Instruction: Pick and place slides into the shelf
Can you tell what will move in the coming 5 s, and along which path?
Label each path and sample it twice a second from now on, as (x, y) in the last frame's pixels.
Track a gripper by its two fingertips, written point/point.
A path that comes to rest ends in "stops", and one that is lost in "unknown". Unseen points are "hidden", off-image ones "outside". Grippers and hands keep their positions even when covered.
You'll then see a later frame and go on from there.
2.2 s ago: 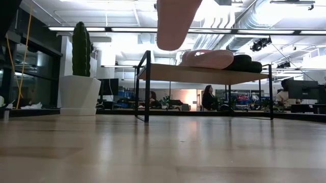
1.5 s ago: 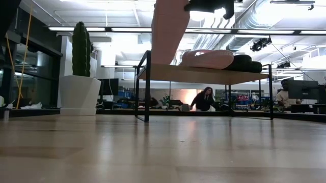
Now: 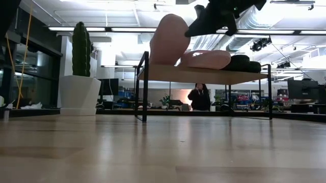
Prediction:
pink slide sandal: (169, 43) (169, 43) (170, 46) (171, 52) (171, 53) (172, 54) (172, 54) (171, 54) (169, 55) (167, 56) (165, 57)
robot's right gripper: (186, 35)/(185, 34) (187, 34)/(185, 33) (189, 32)/(184, 32) (193, 31)/(186, 34) (188, 25)/(182, 28) (186, 23)/(186, 23) (179, 36)/(179, 36) (176, 45)/(176, 45) (171, 50)/(171, 50) stops

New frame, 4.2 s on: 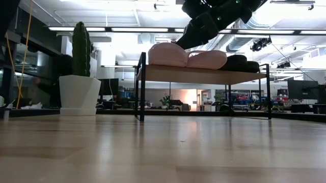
robot's right gripper: (170, 50)/(170, 50) (170, 51)/(170, 51) (169, 50)/(169, 50) (168, 47)/(168, 47) (172, 22)/(172, 22) outside outside outside outside outside outside

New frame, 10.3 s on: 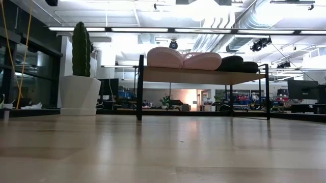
robot's left gripper: outside outside outside outside (95, 17)/(95, 17) (93, 13)/(93, 13) (93, 17)/(93, 17) (93, 19)/(93, 19) stops
robot's right gripper: outside outside outside outside outside outside outside outside outside (263, 1)/(263, 1) outside

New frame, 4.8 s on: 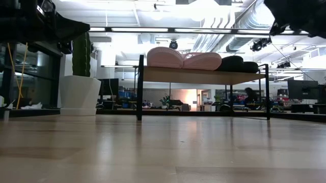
robot's left gripper: (93, 21)/(93, 21) (93, 31)/(93, 31) (91, 46)/(91, 46) (90, 53)/(89, 53) (87, 52)/(87, 52) stops
robot's right gripper: (263, 3)/(263, 3) (264, 5)/(264, 5) (260, 22)/(260, 22) (259, 48)/(259, 48) (259, 53)/(259, 53) stops

